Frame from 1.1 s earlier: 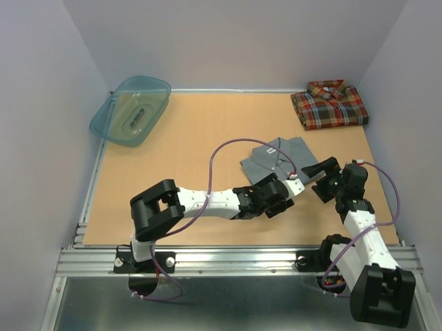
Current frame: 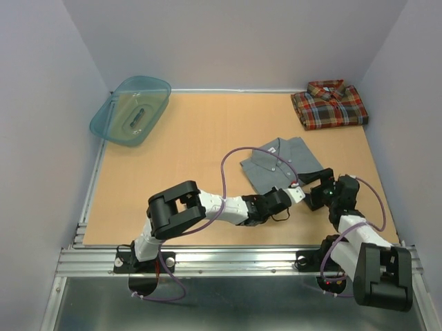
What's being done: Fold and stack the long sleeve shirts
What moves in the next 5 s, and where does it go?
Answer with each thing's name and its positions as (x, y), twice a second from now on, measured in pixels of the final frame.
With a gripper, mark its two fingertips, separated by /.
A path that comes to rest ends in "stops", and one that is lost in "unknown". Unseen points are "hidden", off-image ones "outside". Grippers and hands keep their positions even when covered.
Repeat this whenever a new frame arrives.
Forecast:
grey folded shirt: (282, 165) (281, 165) (278, 163) (279, 149) (281, 129) (284, 108) (312, 82) (324, 81) (325, 94) (326, 107) (327, 109)
robot's left gripper: (271, 199)/(271, 199) (274, 192)/(274, 192) (274, 195)/(275, 195) (243, 169)/(257, 177) (169, 146)/(190, 145) (163, 151)/(184, 150) stops
robot's right gripper: (296, 175)/(300, 193) (291, 170)/(294, 186) (285, 164)/(286, 175) (286, 169)/(286, 170) (288, 140)/(288, 141) (288, 102)/(288, 103) (309, 64)/(309, 64) (347, 65)/(347, 66) (332, 97)/(333, 98) (329, 106)/(333, 117) (343, 98)/(352, 112)

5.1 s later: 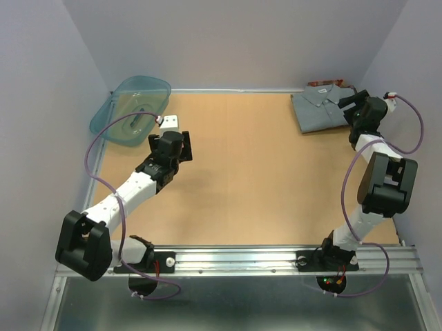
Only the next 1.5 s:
robot's left gripper: (164, 150)/(184, 148) (161, 149)/(181, 147) (154, 151)/(176, 146) (114, 157)/(136, 145)
robot's right gripper: (344, 100)/(353, 114) (335, 112)/(339, 119) (333, 114)/(343, 125) (372, 100)/(396, 115)

